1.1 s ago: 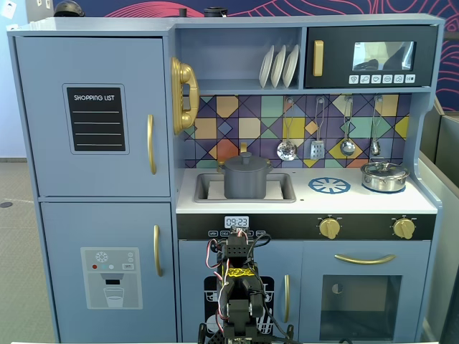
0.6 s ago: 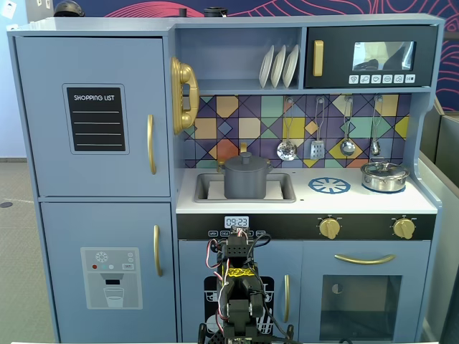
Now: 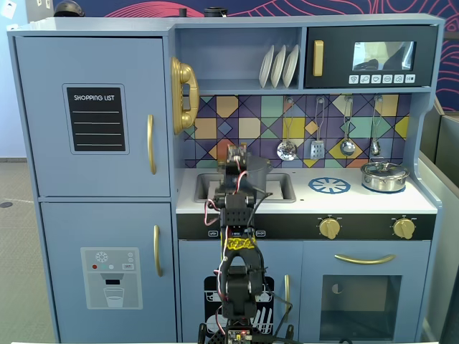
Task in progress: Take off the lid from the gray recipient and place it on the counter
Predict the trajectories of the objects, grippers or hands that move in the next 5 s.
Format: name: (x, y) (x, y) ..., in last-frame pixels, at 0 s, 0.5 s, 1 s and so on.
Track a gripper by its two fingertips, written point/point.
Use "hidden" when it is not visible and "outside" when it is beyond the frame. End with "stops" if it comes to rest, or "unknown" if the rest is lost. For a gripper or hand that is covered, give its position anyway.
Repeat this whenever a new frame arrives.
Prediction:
gray pot lid: (246, 162) (246, 162) (246, 162) (246, 162) (246, 160) (260, 153) (311, 162) (322, 185) (321, 193) stops
black robot gripper: (234, 171)/(240, 171) (236, 164)/(248, 164) (239, 157)/(255, 157) (241, 155)/(256, 155) (243, 153)/(250, 153) (255, 146)/(262, 146) (307, 156)/(314, 158) (318, 178)/(325, 180) (313, 185)/(322, 187) (291, 176)/(302, 179) (267, 181)/(277, 184)

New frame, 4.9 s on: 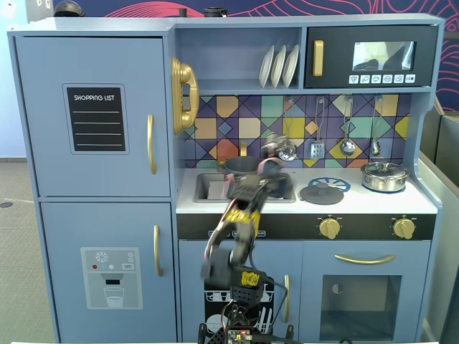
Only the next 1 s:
black robot gripper: (274, 168)/(286, 172) (237, 231)/(242, 231) (235, 240)/(240, 240)

